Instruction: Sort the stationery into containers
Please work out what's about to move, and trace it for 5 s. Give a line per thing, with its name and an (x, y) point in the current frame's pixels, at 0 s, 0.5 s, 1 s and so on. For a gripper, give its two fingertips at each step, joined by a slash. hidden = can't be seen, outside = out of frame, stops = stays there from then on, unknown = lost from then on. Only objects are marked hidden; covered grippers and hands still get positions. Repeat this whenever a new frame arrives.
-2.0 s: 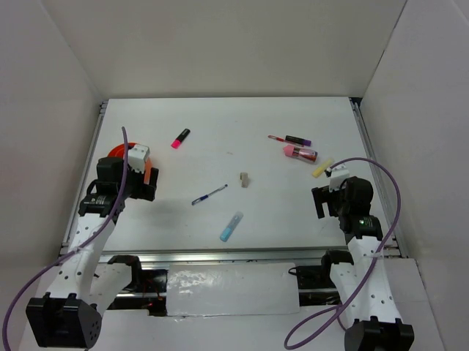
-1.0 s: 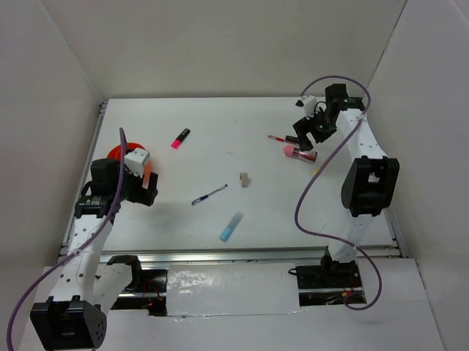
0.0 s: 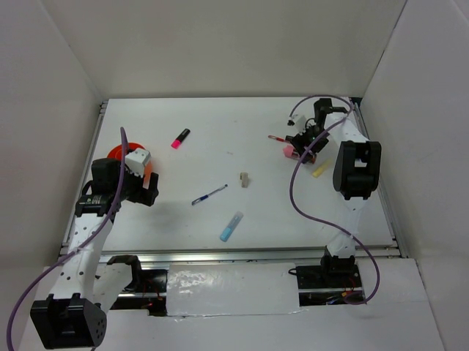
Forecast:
pink-capped clear tube of pens: (300, 154) (297, 154) (290, 152) (269, 149) (239, 157) (222, 169) (212, 165) (204, 162) (201, 160) (180, 153) (126, 138)
robot's left gripper: (134, 183)/(157, 191) (134, 183)/(157, 191) (134, 182)/(157, 190) (140, 168)/(163, 173) (171, 150)/(183, 160) (190, 156)/(196, 168) (192, 149)/(196, 156) (191, 147)/(194, 150) (190, 145)/(192, 147) (167, 140)/(173, 140) (108, 129)/(122, 127)
robot's right gripper: (303, 163)/(313, 153) (299, 174)/(306, 165) (295, 176)/(302, 167) (276, 168)/(283, 158) (247, 182)/(250, 166) (232, 191)/(232, 175) (221, 189)/(221, 173) (210, 186)/(212, 173) (207, 186)/(210, 174) (209, 181)/(216, 162) (238, 162)/(250, 144)

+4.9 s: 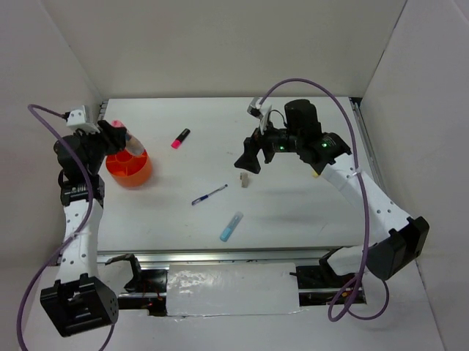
pink-capped clear tube of pens: (128, 138) (120, 140) (119, 142) (122, 148) (123, 152) stops
robot's left gripper: (111, 128)/(124, 127) (103, 131)/(118, 130) (103, 131)/(117, 131) (107, 138)/(120, 137) (105, 137)/(122, 136) (136, 131)/(148, 136) (198, 179)/(202, 186) (199, 196)/(203, 201) (199, 200)/(201, 202) (201, 197)/(203, 198) (202, 207)/(204, 207)
robot's right gripper: (235, 163)/(247, 144) (250, 164)/(264, 147) (252, 166)/(265, 149) (252, 166)/(265, 149) (253, 166)/(266, 149) (256, 166)/(270, 151) (265, 167)/(280, 157) (271, 173)/(283, 160) (268, 181)/(278, 164) (259, 187)/(263, 166) (236, 199)/(229, 176)

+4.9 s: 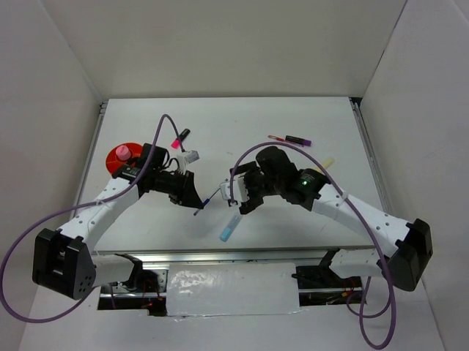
blue ballpoint pen: (209, 199) (210, 202) (218, 193) (214, 173) (201, 157) (195, 158) (184, 148) (146, 149) hidden hidden hidden
robot's left gripper: (202, 206)/(204, 206) (204, 209)/(205, 210) (189, 185)/(198, 193) (166, 150)/(178, 157) (180, 146)/(187, 150) (188, 146)/(191, 147) (175, 130)/(176, 131) (148, 139)/(150, 139) (137, 136)/(139, 137) (132, 140)/(139, 142) (131, 135)/(149, 140)
robot's right gripper: (239, 197)/(233, 174) (224, 199)/(217, 185) (222, 191)/(222, 190) (224, 177)/(225, 175) (208, 174)/(209, 173) (200, 172)/(201, 171) (202, 174)/(215, 154) (239, 156)/(256, 140) (245, 159)/(262, 144) (255, 156)/(270, 144) (273, 140)/(279, 136)

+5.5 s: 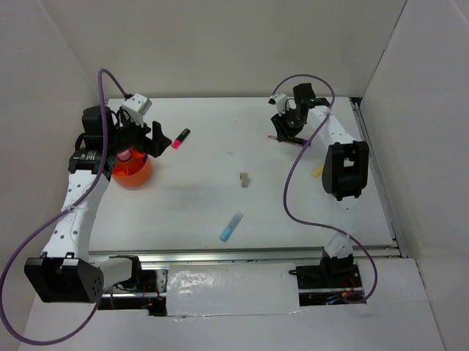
red ballpoint pen: (286, 141) (286, 141) (286, 141) (286, 142) (284, 153) (284, 153) (285, 154) (286, 153) (286, 153) (264, 142) (227, 155)
robot's left gripper: (151, 129)/(171, 140) (153, 137)/(172, 146) (155, 141)/(174, 148) (155, 142)/(174, 149) (153, 143)/(172, 152) (152, 145)/(172, 153) (153, 146)/(173, 154) (154, 146)/(173, 154) (154, 146)/(173, 154) (157, 154)/(175, 160) (171, 155)/(183, 153)
robot's right gripper: (279, 141)/(285, 136) (273, 141)/(281, 135) (270, 141)/(280, 133) (270, 146)/(277, 139) (269, 159)/(275, 153) (272, 159)/(278, 152) (276, 162)/(281, 153) (290, 159)/(293, 152) (293, 156)/(293, 156) (272, 150)/(272, 150) (228, 163)/(228, 163)

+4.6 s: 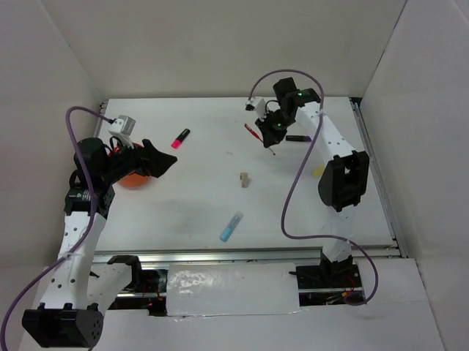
red ballpoint pen: (259, 139) (219, 158) (211, 164) (203, 170) (197, 173) (157, 149) (138, 151) (142, 155) (144, 157) (144, 157) hidden
robot's left gripper: (158, 152)/(176, 157) (175, 156)/(186, 153) (182, 152)/(192, 150) (187, 150)/(192, 150) (189, 152)/(190, 152) (156, 127)/(159, 128) (143, 133)/(145, 134) (139, 136)/(142, 138) (136, 133)/(151, 140) (141, 128)/(159, 136) (150, 133)/(167, 141)
robot's right gripper: (265, 147)/(265, 147) (223, 167)/(223, 167) (211, 180)/(211, 180) (206, 182)/(206, 182) (202, 185)/(206, 177) (227, 170)/(236, 161) (238, 174)/(248, 165) (242, 175)/(253, 166) (249, 177)/(261, 168) (275, 132)/(291, 124) (292, 141)/(306, 130)

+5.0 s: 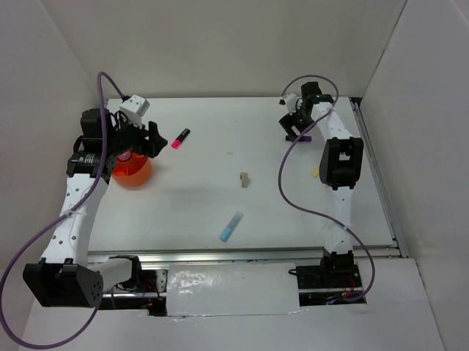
black highlighter with purple cap: (298, 138) (299, 138) (293, 145) (256, 168) (230, 187) (226, 195) (223, 204) hidden hidden hidden hidden
robot's left gripper: (150, 133)/(167, 141) (151, 134)/(168, 142) (151, 137)/(168, 145) (164, 157)/(176, 175) (201, 188)/(198, 208) (220, 203)/(215, 218) (229, 207)/(222, 223) (231, 208)/(224, 221) (229, 213)/(226, 218) (228, 215)/(225, 220) (198, 189)/(198, 194)
robot's right gripper: (292, 141)/(306, 130) (299, 144)/(305, 137) (296, 152)/(298, 147) (254, 168)/(257, 166) (232, 196)/(236, 196) (222, 207)/(227, 207) (220, 209)/(225, 209) (218, 211)/(223, 211) (218, 213)/(223, 213) (214, 211)/(228, 211) (238, 177)/(252, 181)

